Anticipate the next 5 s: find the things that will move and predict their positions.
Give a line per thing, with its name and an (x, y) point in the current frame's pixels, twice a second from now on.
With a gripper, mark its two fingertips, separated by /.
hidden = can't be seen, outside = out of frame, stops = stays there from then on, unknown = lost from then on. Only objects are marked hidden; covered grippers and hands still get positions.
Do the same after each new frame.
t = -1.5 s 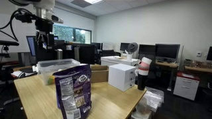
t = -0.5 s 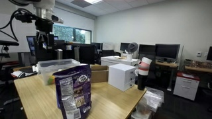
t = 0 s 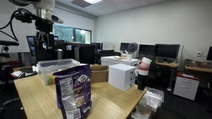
gripper: (48, 53)/(41, 50) (58, 59)/(51, 57) (80, 57)/(70, 58) (92, 62)/(81, 63) (94, 70)/(82, 70) (88, 73)/(77, 71) (88, 75)/(77, 73) (89, 77)/(78, 75) (86, 80)/(76, 78) (84, 80)/(78, 79) (82, 77)/(76, 76)

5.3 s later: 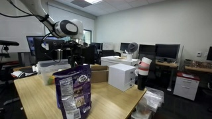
white bottle with green cap: hidden hidden (65, 52) (58, 53) (55, 58) (53, 62) (50, 65) (48, 68) (47, 70) stops
gripper: (78, 71)/(73, 70) (73, 58)/(68, 59) (68, 49)/(62, 50) (61, 51)/(55, 51) (58, 57)/(52, 56) (57, 61)/(51, 60) (54, 64)/(48, 62) (52, 66)/(46, 64) (52, 69)/(46, 67) (54, 70)/(48, 69) (56, 69)/(46, 68)

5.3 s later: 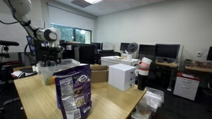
gripper: (56, 68)/(46, 67) (62, 59)/(53, 58) (73, 50)/(65, 49) (79, 49)/(73, 48) (80, 50)/(73, 51) (77, 53)/(67, 54) (74, 61)/(61, 61) (72, 75)/(60, 74) (70, 82)/(58, 80) (69, 84)/(57, 81) (69, 84)/(57, 80)

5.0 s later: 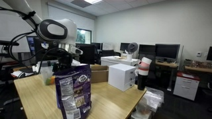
blue Oreo box: (69, 91) (69, 91) (69, 91) (69, 91) (68, 91) (67, 90) (67, 90) (66, 88) (65, 88) (62, 88) (56, 87)
gripper: (69, 84)/(57, 80) (71, 84)/(60, 81) (71, 85)/(60, 82) (69, 85)/(61, 83) (68, 85)/(64, 84) (66, 85)/(65, 85) (66, 85)/(65, 85) (67, 77)/(66, 77) (66, 74)/(66, 73) (64, 73)/(64, 73) (57, 72)/(57, 71)

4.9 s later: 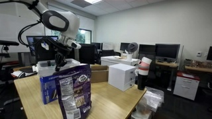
blue Oreo box: (56, 87) (55, 86) (55, 86) (55, 86) (55, 86) (55, 86) (54, 85) (54, 84) (57, 81) stops
gripper: (57, 72)/(57, 71) (57, 72)/(56, 71) (55, 75)/(53, 71) (55, 78)/(51, 72) (52, 79)/(49, 73) (49, 80)/(47, 73) (48, 78)/(47, 78) (47, 78)/(47, 78) (51, 71)/(51, 71) (52, 66)/(51, 65) (47, 62)/(47, 62)

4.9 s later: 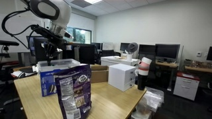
blue Oreo box: (56, 82) (56, 82) (56, 82) (56, 82) (56, 82) (55, 83) (53, 84) (52, 85) (51, 84) (49, 83) (47, 83)
gripper: (49, 61)/(49, 61) (42, 63)/(41, 63) (45, 64)/(36, 61) (48, 67)/(32, 64) (47, 72)/(31, 70) (45, 77)/(29, 74) (42, 78)/(27, 74) (40, 80)/(25, 76) (40, 82)/(26, 77) (37, 85)/(27, 82) (35, 84)/(34, 83)

